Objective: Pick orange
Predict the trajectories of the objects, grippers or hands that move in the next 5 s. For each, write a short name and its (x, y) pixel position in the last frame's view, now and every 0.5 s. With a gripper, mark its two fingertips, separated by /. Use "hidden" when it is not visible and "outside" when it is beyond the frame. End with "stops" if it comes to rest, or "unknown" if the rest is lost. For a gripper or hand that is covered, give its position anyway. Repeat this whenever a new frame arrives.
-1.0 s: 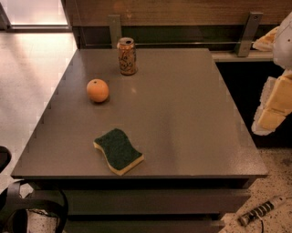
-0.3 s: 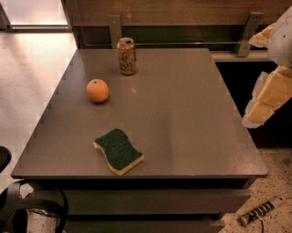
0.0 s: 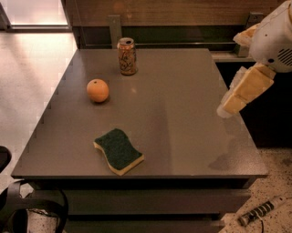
robot gripper: (220, 114)/(234, 39) (172, 106)/(192, 38) (144, 102)/(168, 39) (126, 100)/(152, 40) (112, 99)/(140, 45) (101, 100)/(129, 53) (92, 104)/(121, 61) (85, 108)/(113, 69) (81, 108)/(107, 77) (84, 99)/(98, 82) (84, 98)/(96, 82)

